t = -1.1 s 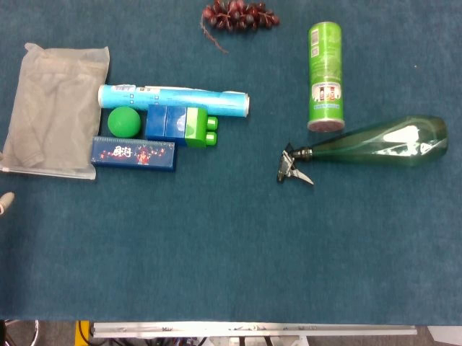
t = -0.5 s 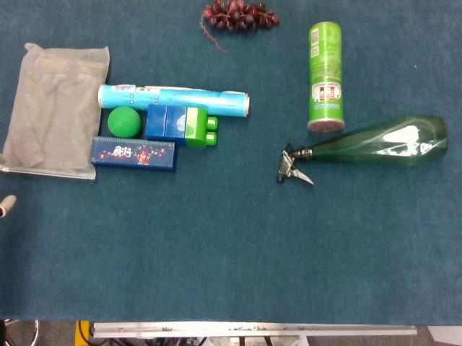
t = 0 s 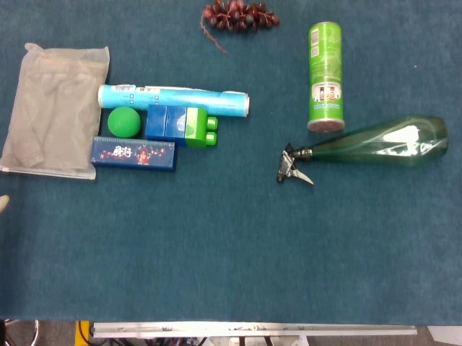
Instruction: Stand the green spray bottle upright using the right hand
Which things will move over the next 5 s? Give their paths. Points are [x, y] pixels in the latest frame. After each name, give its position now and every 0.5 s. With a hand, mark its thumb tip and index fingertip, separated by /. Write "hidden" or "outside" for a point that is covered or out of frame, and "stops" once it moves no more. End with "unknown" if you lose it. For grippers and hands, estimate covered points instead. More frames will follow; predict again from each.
green spray bottle: [375, 146] [375, 146] [375, 146] [375, 146] [375, 146] [375, 146] [375, 146] [376, 147] [378, 148] [377, 151] [371, 155]
right robot hand: outside [453, 167]/[443, 101] [428, 167]/[410, 100] [404, 173]/[381, 110] [390, 175]/[366, 115] [378, 176]/[353, 117] [368, 173]/[343, 116] [366, 170]/[345, 120] [367, 169]/[351, 125] [366, 172]/[354, 128] [364, 176]/[356, 131]

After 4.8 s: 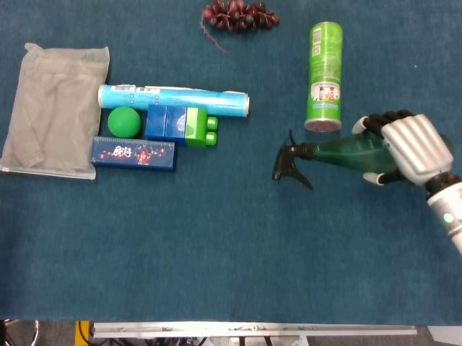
green spray bottle: [374, 156] [366, 153] [375, 167] [388, 156] [398, 145] [400, 142] [404, 142] [409, 144] [416, 144] stops
right robot hand: [365, 175]/[354, 131] [362, 177]/[359, 130] [368, 190]/[365, 141] [384, 181]/[388, 129] [390, 168]/[407, 119] [391, 162]/[413, 115] [392, 162]/[418, 116] [394, 167]/[420, 111] [406, 172]/[444, 105] [426, 172]/[460, 105] outside

